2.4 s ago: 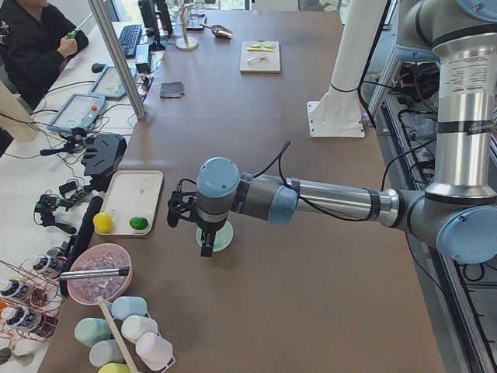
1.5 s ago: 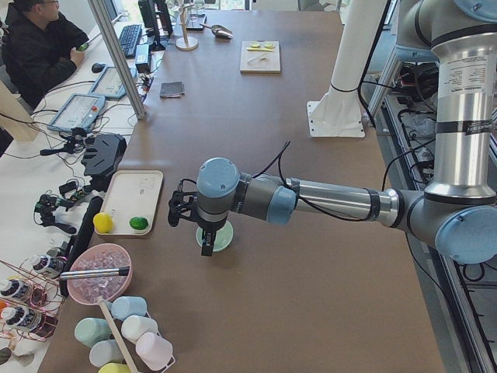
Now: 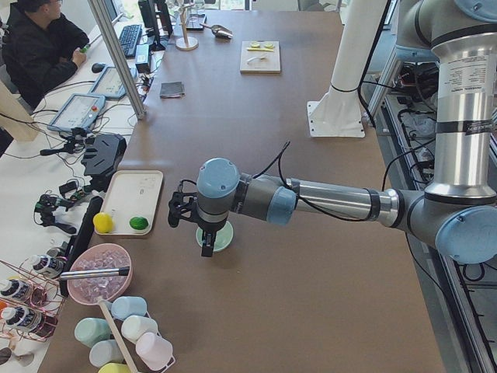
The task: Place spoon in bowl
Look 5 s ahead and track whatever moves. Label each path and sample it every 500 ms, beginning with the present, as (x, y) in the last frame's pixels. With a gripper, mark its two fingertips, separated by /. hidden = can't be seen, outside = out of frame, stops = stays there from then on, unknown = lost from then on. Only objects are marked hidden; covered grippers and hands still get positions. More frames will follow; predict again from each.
light green bowl: (214, 235) (214, 235) (214, 235) (214, 235) (214, 235) (214, 235) (214, 235) (213, 225) (207, 193) (212, 167) (220, 143)
robot's left gripper: (207, 250)/(210, 222) (208, 251)/(212, 222) (202, 249)/(209, 222) (192, 254)/(201, 229) (197, 262)/(207, 238) (206, 261)/(215, 238) (211, 257)/(221, 236) (214, 251)/(219, 242) (211, 229)/(211, 228) (202, 167)/(202, 166) (221, 124)/(221, 123)
robot's right gripper: (256, 5)/(257, 1) (257, 5)/(257, 1) (256, 5)/(256, 1) (255, 5)/(255, 0) (255, 4)/(255, 0) (254, 5)/(254, 0) (255, 5)/(255, 1) (255, 5)/(255, 1) (254, 5)/(254, 0) (248, 2)/outside (243, 9)/(244, 5)

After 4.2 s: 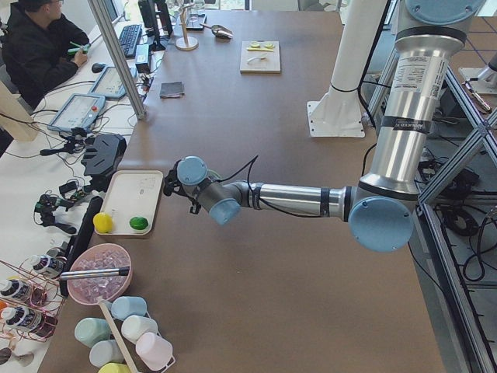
light green bowl: (206, 183) (214, 159) (223, 135) (232, 112) stops
robot's left gripper: (204, 211)/(204, 210) (208, 148)/(208, 147) (226, 119)/(226, 119) (233, 121)/(233, 120) (232, 126)/(232, 123) (225, 123)/(226, 107) (214, 130)/(217, 113) (208, 132)/(213, 114) stops
robot's right gripper: (252, 4)/outside (246, 2)/outside (243, 14)/(243, 10) (242, 28)/(241, 24) (243, 34)/(241, 30) (244, 37)/(241, 33) (248, 51)/(243, 46) (252, 60)/(247, 55) (254, 62)/(249, 58) stops

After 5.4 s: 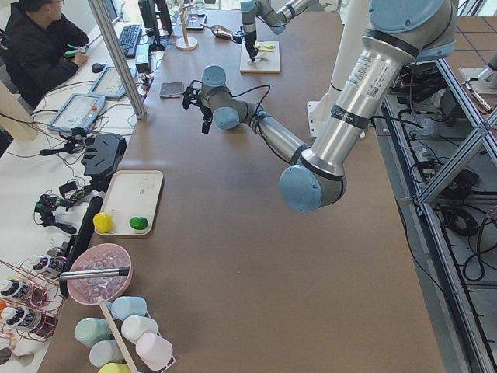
white spoon: (257, 58) (255, 54) (247, 60) (236, 72) (228, 83) (228, 94) (228, 104) (227, 110) (226, 112) stops
robot's left gripper: (206, 133)/(211, 116) (206, 132)/(211, 115) (206, 133)/(210, 116) (189, 160)/(197, 143) (175, 197)/(185, 177) (175, 208)/(183, 186) (176, 217)/(184, 196) (176, 221)/(184, 200) (176, 223)/(183, 201) (175, 220)/(182, 199) (179, 226)/(186, 204)
robot's right gripper: (253, 63)/(251, 62) (251, 61)/(250, 60) (240, 54)/(240, 53) (219, 64)/(219, 63) (216, 85)/(216, 84) (216, 94)/(217, 93) (215, 99)/(216, 98) (212, 104)/(213, 102) (210, 103)/(211, 99) (203, 62)/(205, 58) (212, 26)/(212, 23)

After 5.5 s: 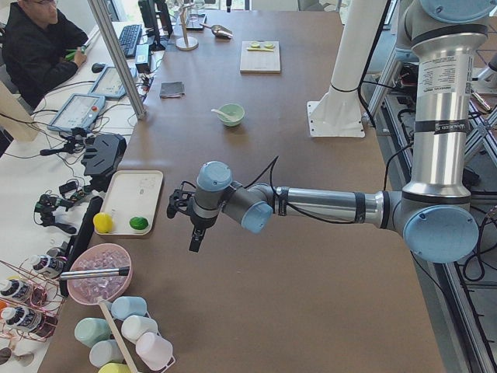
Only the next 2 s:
robot's left gripper: (194, 248)/(201, 225) (200, 259)/(205, 233) (208, 269)/(212, 242) (210, 262)/(211, 235) (210, 261)/(211, 235)
robot's right gripper: (231, 14)/(230, 10) (250, 7)/(249, 2) (255, 6)/(255, 1) stops

